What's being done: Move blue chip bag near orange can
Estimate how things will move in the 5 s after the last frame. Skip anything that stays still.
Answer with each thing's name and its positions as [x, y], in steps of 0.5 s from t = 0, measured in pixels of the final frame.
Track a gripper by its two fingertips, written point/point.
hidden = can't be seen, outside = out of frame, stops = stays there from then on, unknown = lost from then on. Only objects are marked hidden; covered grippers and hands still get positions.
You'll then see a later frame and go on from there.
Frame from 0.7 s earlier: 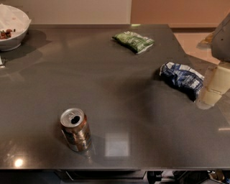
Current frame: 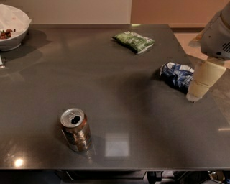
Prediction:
blue chip bag: [184, 80] [184, 80] [184, 80] [184, 80] [184, 80] [182, 79] [173, 80] [161, 82] [148, 88] [137, 96] [131, 101]
robot gripper: [192, 100]/[191, 44] [185, 96]/[188, 49] [179, 92]/[185, 55] [179, 93]/[184, 60] [179, 92]/[183, 67] [178, 86]/[180, 74] [169, 85]/[171, 77] [157, 85]/[159, 78] [145, 91]/[146, 83] [135, 98]/[136, 89] [129, 104]/[130, 95]

